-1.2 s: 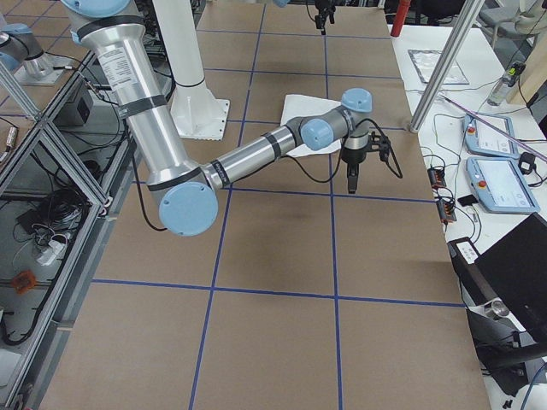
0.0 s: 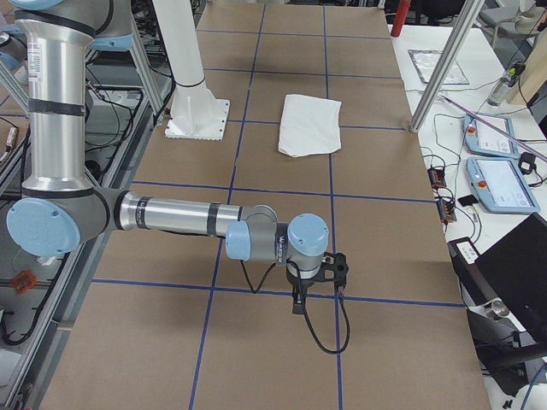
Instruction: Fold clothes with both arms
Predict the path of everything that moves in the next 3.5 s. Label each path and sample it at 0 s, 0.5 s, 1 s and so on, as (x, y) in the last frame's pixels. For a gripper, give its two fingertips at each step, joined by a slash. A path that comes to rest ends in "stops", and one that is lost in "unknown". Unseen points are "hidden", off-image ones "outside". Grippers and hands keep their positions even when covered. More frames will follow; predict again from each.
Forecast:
robot's right gripper: (299, 276)/(297, 306) (292, 281)/(289, 312) (290, 286)/(286, 317) stops

